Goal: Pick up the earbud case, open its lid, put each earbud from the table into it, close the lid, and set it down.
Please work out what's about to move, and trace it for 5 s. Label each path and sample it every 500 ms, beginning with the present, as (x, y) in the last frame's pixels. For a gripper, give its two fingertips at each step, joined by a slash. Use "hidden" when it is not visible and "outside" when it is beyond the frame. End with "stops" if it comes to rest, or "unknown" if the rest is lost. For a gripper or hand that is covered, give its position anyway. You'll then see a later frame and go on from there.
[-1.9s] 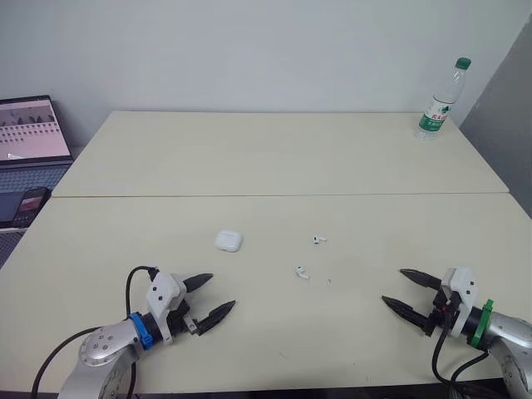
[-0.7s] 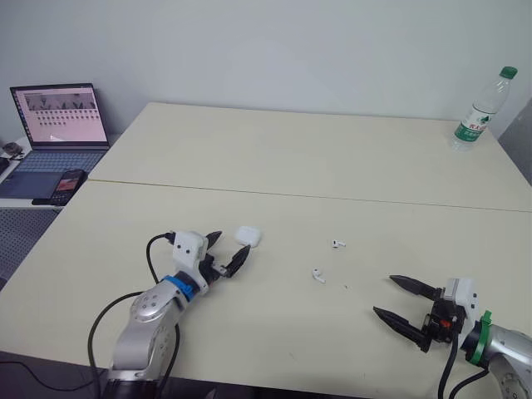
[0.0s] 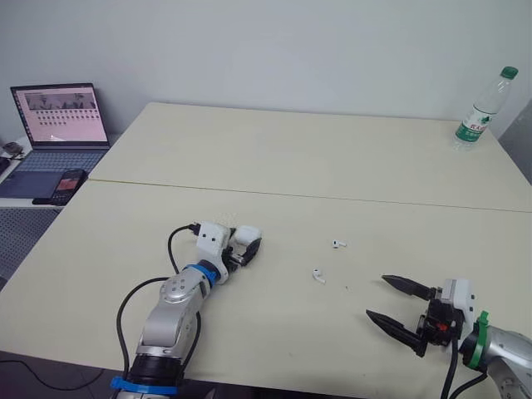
white earbud case: (248, 236) (256, 228) (285, 219) (335, 211) (342, 212) (342, 215) (348, 233) (340, 245) (333, 254) (331, 250) (329, 246)
left gripper: (235, 228)/(261, 238) (246, 220)/(269, 233) (277, 210)/(296, 228) (328, 198)/(344, 225) (336, 199)/(350, 231) (329, 201)/(349, 235) (321, 212)/(330, 236) (324, 229)/(330, 254) (326, 241)/(329, 267) (322, 239)/(327, 258) (320, 237)/(326, 251)
right gripper: (382, 277)/(366, 310) (380, 265)/(363, 297) (370, 242)/(357, 262) (350, 212)/(346, 209) (343, 217)/(336, 215) (348, 219)/(341, 220) (358, 235)/(348, 241) (352, 245)/(341, 255) (346, 251)/(335, 265) (342, 240)/(331, 259) (340, 230)/(329, 253)

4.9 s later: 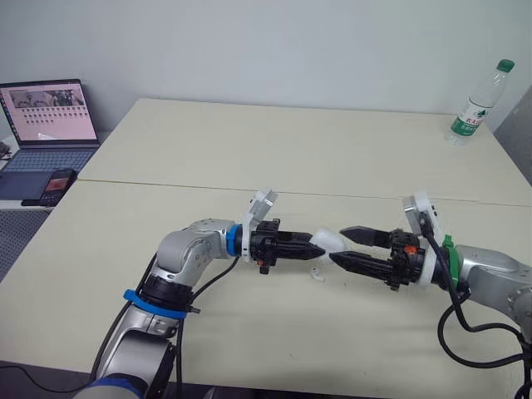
white earbud case: (329, 247) (329, 245) (326, 243) (276, 216) (268, 217) (268, 215) (268, 217) (272, 220) stops
white earbud: (318, 274) (318, 274) (318, 274) (318, 274) (316, 274) (335, 278) (372, 287) (417, 299) (422, 303) (421, 303) hidden
left gripper: (319, 238)/(326, 252) (322, 236)/(328, 250) (316, 238)/(323, 251) (268, 214)/(276, 224) (260, 216)/(269, 227) (260, 214)/(269, 225) (259, 215)/(268, 226) (264, 218)/(273, 229) stops
right gripper: (339, 232)/(328, 255) (344, 224)/(329, 246) (357, 214)/(341, 232) (351, 241)/(336, 267) (326, 257)/(313, 280) (336, 267)/(327, 284) (369, 279)/(364, 291) (409, 294)/(412, 306) (411, 290)/(424, 322) (415, 292)/(421, 321) (413, 295)/(417, 313)

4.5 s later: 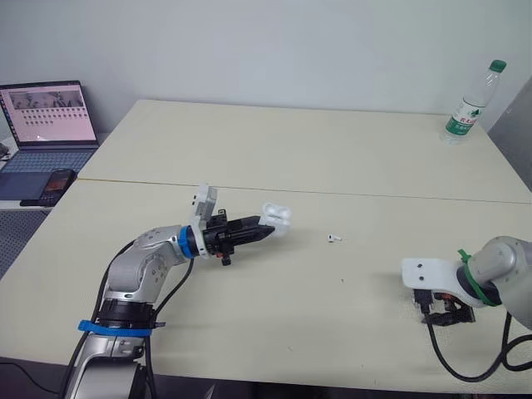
white earbud case: (275, 219) (275, 222) (276, 222) (288, 195) (316, 171) (331, 166) (332, 164) (331, 164) (324, 168) (301, 181) (283, 198)
white earbud: (421, 303) hidden hidden (336, 175) (334, 160) (332, 153) (330, 159) (328, 163) (320, 168) (298, 181) (280, 197)
left gripper: (267, 218)/(275, 229) (267, 219)/(275, 230) (268, 220)/(276, 230) (281, 194)/(291, 201) (311, 172)/(322, 179) (327, 167)/(339, 174) (327, 166)/(340, 173) (327, 166)/(339, 174) (318, 169)/(330, 177) (294, 181)/(306, 189) (277, 197)/(288, 205)
right gripper: (415, 293)/(421, 321) (413, 295)/(416, 312) (394, 274)/(393, 284) (352, 203)/(347, 210) (336, 155)/(330, 158) (336, 148)/(330, 149) (335, 153)/(330, 153) (333, 157)/(325, 157) (350, 162)/(333, 168) (359, 193)/(338, 210) (345, 226)/(329, 248)

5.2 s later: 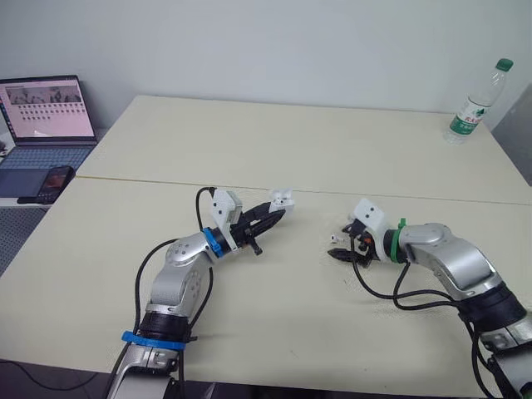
white earbud case: (282, 203) (284, 202) (287, 201) (288, 199) (292, 199) (291, 202) (290, 205) (295, 204) (309, 200) (330, 194) (331, 192)
white earbud: (278, 202) (280, 202) (283, 200) (284, 199) (289, 199) (288, 201) (287, 204) (293, 203) (306, 199) (327, 192) (327, 190)
white earbud: (337, 239) (373, 262) (415, 288) (423, 291) (422, 290) hidden hidden hidden hidden (343, 169) (342, 175)
left gripper: (275, 202)/(286, 210) (277, 202)/(288, 210) (280, 201)/(291, 209) (281, 199)/(292, 208) (285, 199)/(297, 208) (284, 203)/(296, 211) (284, 206)/(295, 214) (289, 205)/(300, 213) (302, 200)/(313, 208) (322, 194)/(334, 201) (323, 192)/(335, 199)
right gripper: (342, 230)/(327, 252) (371, 255)/(365, 271) (407, 283)/(407, 294) (414, 279)/(418, 303) (425, 278)/(434, 305) (422, 280)/(426, 299) (419, 282)/(418, 293) (395, 256)/(391, 265) (365, 211)/(358, 219) (345, 165)/(336, 170) (345, 171)/(336, 177)

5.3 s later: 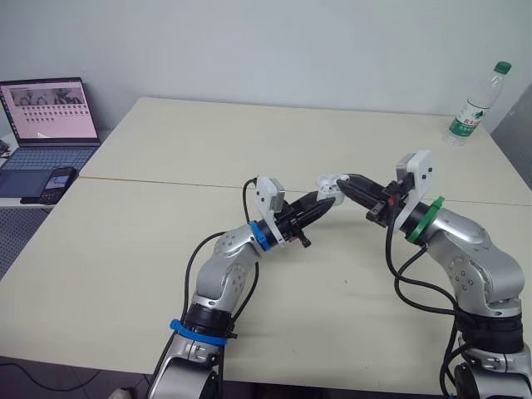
white earbud case: (331, 190) (331, 190) (330, 190) (331, 190) (331, 191) (330, 191) (330, 190) (334, 199) (338, 211) (342, 222) (338, 232)
white earbud: (342, 180) (340, 185) (340, 186) (341, 186) (341, 187) (340, 188) (336, 188) (341, 199) hidden hidden hidden
left gripper: (323, 191)/(336, 198) (322, 192)/(334, 199) (321, 191)/(333, 199) (321, 191)/(334, 198) (321, 192)/(334, 199) (321, 192)/(334, 199) (322, 190)/(334, 198) (325, 199)/(338, 209) (328, 207)/(340, 218) (332, 215)/(342, 227) (330, 226)/(339, 237)
right gripper: (345, 175)/(336, 181) (357, 162)/(331, 185) (386, 160)/(362, 172) (373, 174)/(350, 191) (371, 171)/(347, 190) (371, 169)/(347, 187) (367, 166)/(344, 185) (387, 164)/(367, 173) (376, 182)/(362, 188) (365, 200)/(358, 203) (366, 221)/(362, 223)

